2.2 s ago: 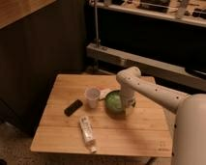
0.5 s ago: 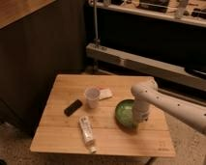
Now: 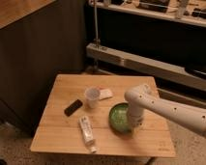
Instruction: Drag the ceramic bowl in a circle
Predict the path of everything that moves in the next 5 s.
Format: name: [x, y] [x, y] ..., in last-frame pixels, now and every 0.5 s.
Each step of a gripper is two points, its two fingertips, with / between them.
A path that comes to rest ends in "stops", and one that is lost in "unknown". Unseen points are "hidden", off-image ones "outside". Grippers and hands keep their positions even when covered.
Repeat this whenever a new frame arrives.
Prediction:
green ceramic bowl: [125, 118] [122, 114] [122, 110] [127, 112] [135, 117] [143, 122] [146, 124] [141, 120] [137, 117] [133, 113] [128, 109]
robot's right gripper: [131, 131]/[130, 130] [128, 127]/[127, 125] [128, 122]/[127, 121] [133, 115]/[132, 114] [145, 116]/[144, 115] [149, 129]/[149, 128] [153, 144]/[152, 143] [146, 154]/[142, 147] [130, 143]/[129, 142] [122, 135]/[121, 134] [117, 125]/[117, 124]

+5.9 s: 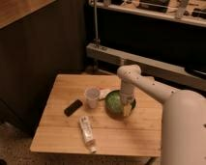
green ceramic bowl: [121, 103] [125, 103] [127, 104] [130, 106] [138, 105] [136, 105] [134, 105] [132, 105] [131, 105] [129, 105] [127, 105]
robot's right gripper: [123, 113]/[122, 113] [127, 114]/[126, 113] [130, 115]/[129, 115] [133, 117]/[132, 116] [140, 116]/[140, 115] [149, 122]/[149, 121] [155, 130]/[154, 129] [155, 144]/[154, 143] [151, 155]/[150, 154] [134, 149]/[133, 148] [120, 141]/[120, 140]

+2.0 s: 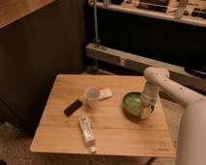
green ceramic bowl: [138, 105] [136, 105] [134, 105] [132, 105] [131, 105] [129, 105] [127, 105] [125, 105] [123, 105] [121, 105] [120, 105]
robot's right gripper: [140, 116]/[140, 115] [149, 122]/[149, 121] [155, 130]/[154, 129] [155, 144]/[154, 143] [151, 155]/[150, 154] [134, 149]/[133, 148] [120, 141]/[120, 140] [116, 133]/[115, 132] [116, 124]/[116, 123] [117, 116]/[117, 115] [121, 116]/[121, 115]

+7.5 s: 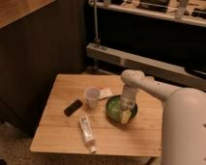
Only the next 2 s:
green ceramic bowl: [122, 109] [123, 108] [124, 106] [140, 106] [147, 112]
robot's right gripper: [121, 121]/[121, 120] [122, 120]/[122, 119] [124, 117]/[124, 117] [141, 116]/[140, 115] [147, 122]/[147, 121]

